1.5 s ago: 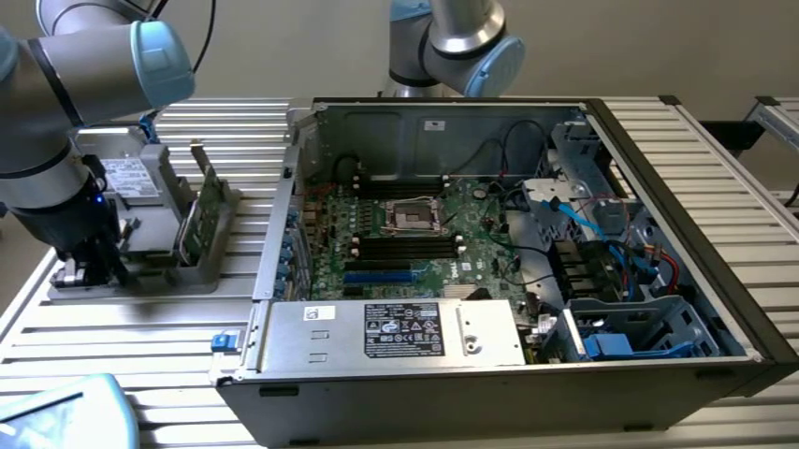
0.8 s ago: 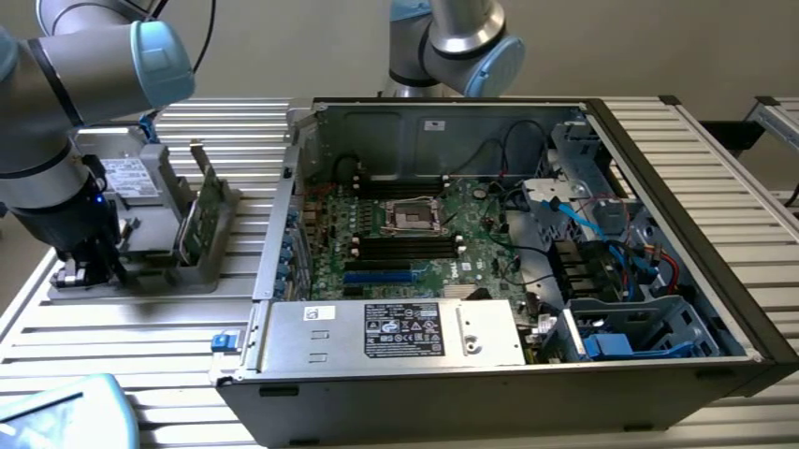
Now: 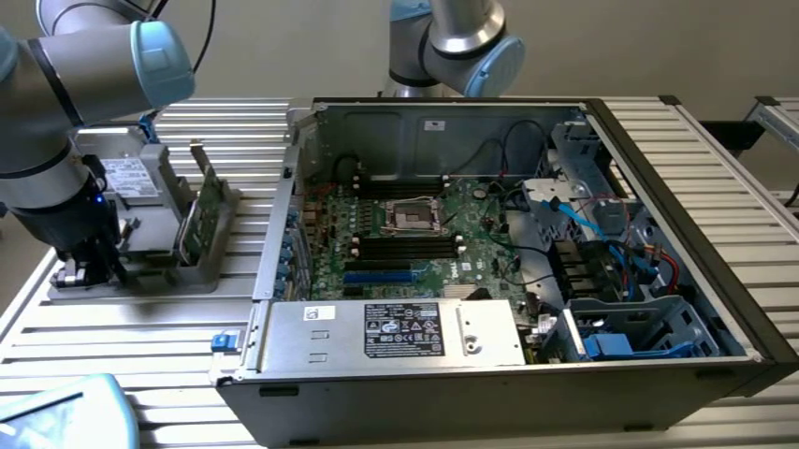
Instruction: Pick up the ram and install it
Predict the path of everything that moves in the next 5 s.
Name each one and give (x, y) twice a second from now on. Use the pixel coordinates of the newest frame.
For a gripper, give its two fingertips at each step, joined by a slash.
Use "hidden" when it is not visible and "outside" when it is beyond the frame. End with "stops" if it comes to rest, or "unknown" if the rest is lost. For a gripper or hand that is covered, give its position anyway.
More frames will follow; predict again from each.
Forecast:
green RAM stick: (115, 278) (113, 276) (111, 274) (109, 272) (107, 270) (104, 267) (101, 264) (98, 261) (96, 258) (93, 254) (91, 249)
gripper: (116, 278)/(115, 281) (116, 277)/(115, 280) (114, 275)/(113, 278) (112, 273)/(111, 276) (110, 270)/(109, 273) (107, 266)/(106, 270) (105, 263)/(104, 267) (102, 260)/(101, 263) (100, 256)/(99, 259) (98, 252)/(97, 255) (96, 247)/(95, 251)

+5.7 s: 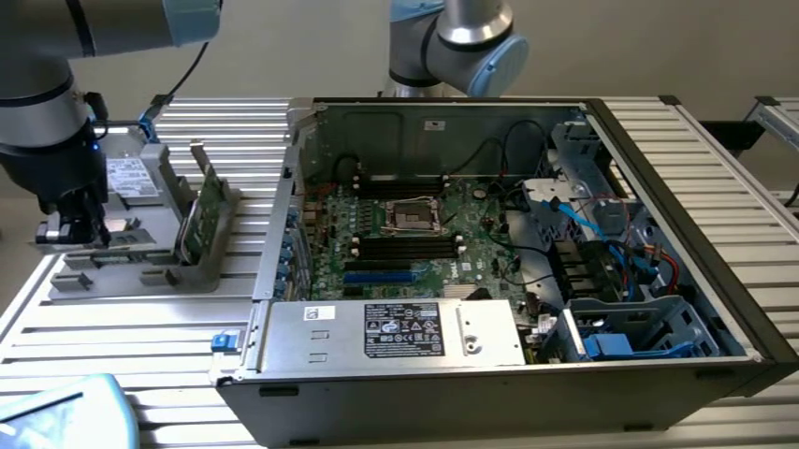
green RAM stick: (94, 242) (98, 236) (103, 230) (109, 223) (114, 215) (120, 207) (128, 199) (136, 191) (144, 182) (153, 175) (160, 168)
gripper: (98, 241)/(97, 244) (103, 236)/(102, 240) (110, 231)/(109, 235) (114, 223)/(113, 226) (120, 215)/(119, 219) (129, 207)/(128, 210) (138, 198)/(137, 202) (147, 190)/(146, 194) (157, 182)/(156, 186) (165, 175)/(164, 179) (172, 169)/(171, 173)

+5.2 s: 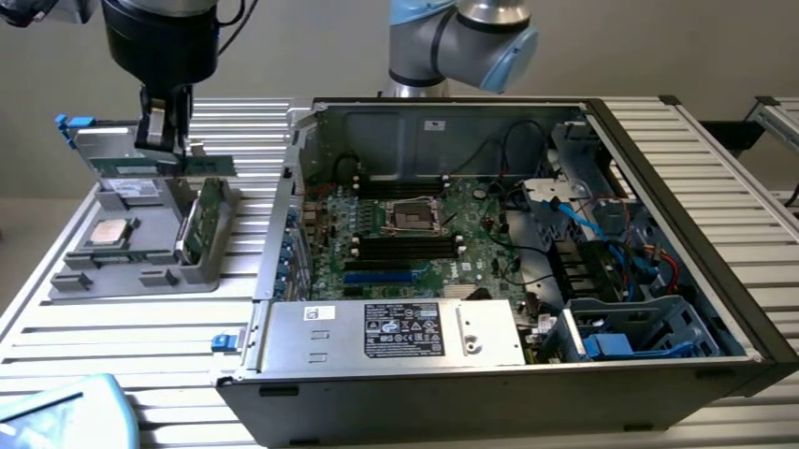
green RAM stick: (164, 166) (181, 162) (201, 158) (223, 155) (248, 153) (275, 151) (301, 148) (322, 147) (346, 146) (368, 145) (388, 145)
gripper: (175, 167)/(174, 170) (191, 162)/(190, 165) (213, 159)/(213, 163) (236, 157)/(235, 161) (258, 155)/(258, 158) (281, 153)/(281, 156) (311, 150)/(311, 154) (332, 149)/(332, 152) (352, 147)/(353, 151) (373, 146)/(374, 149) (394, 146)/(395, 149)

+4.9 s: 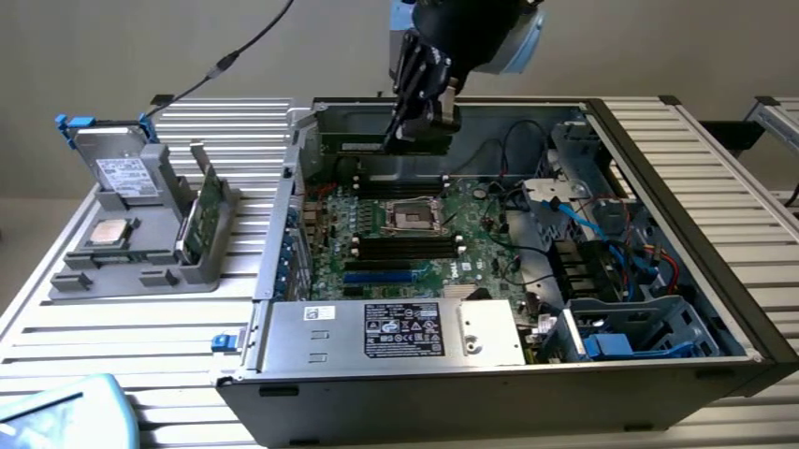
green RAM stick: (386, 145) (395, 148) (404, 152) (406, 158) (407, 162) (408, 164) (409, 165) (411, 167) (413, 171) (413, 175) (413, 179)
gripper: (390, 145)/(391, 149) (409, 150)/(410, 153) (412, 153)/(412, 157) (412, 159)/(413, 163) (414, 164)/(414, 168) (414, 167)/(415, 170) (415, 166)/(416, 169) (417, 168)/(418, 171) (419, 171)/(419, 174) (418, 175)/(419, 178) (419, 178)/(419, 181)

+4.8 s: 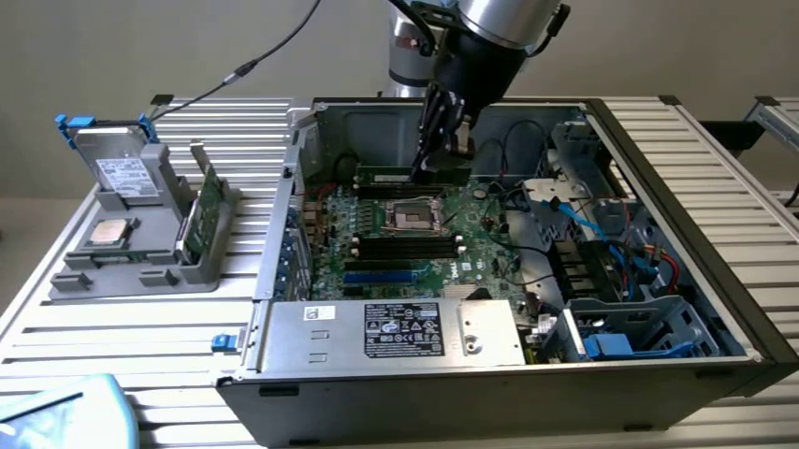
green RAM stick: (413, 177) (413, 181) (413, 186) (413, 190) (413, 195) (412, 199) (411, 204) (411, 208) (411, 213) (411, 218) (410, 222)
gripper: (418, 177)/(419, 180) (419, 181)/(420, 184) (419, 186)/(420, 189) (418, 190)/(419, 193) (417, 195)/(417, 197) (417, 199)/(417, 202) (416, 204)/(417, 206) (416, 208)/(417, 211) (416, 213)/(416, 216) (415, 217)/(416, 220) (415, 222)/(415, 225)

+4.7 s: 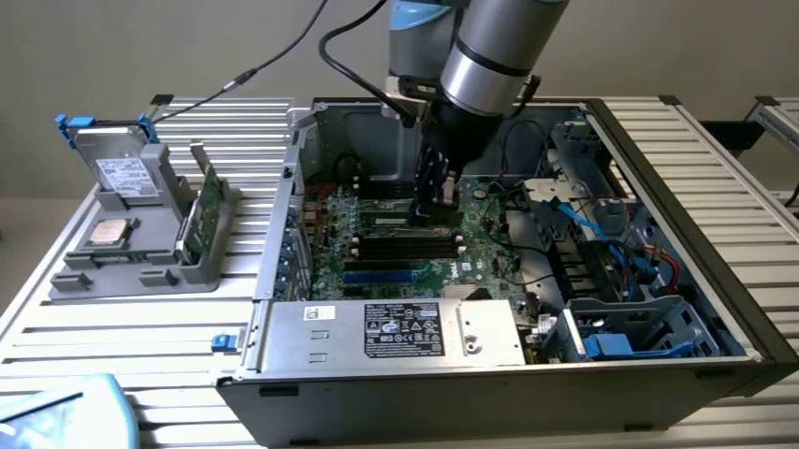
green RAM stick: (411, 220) (410, 224) (409, 229) (408, 233) (407, 236) stops
gripper: (415, 219)/(415, 222) (414, 224)/(415, 227) (414, 229)/(414, 232) (413, 233)/(413, 236) (413, 236)/(413, 239) stops

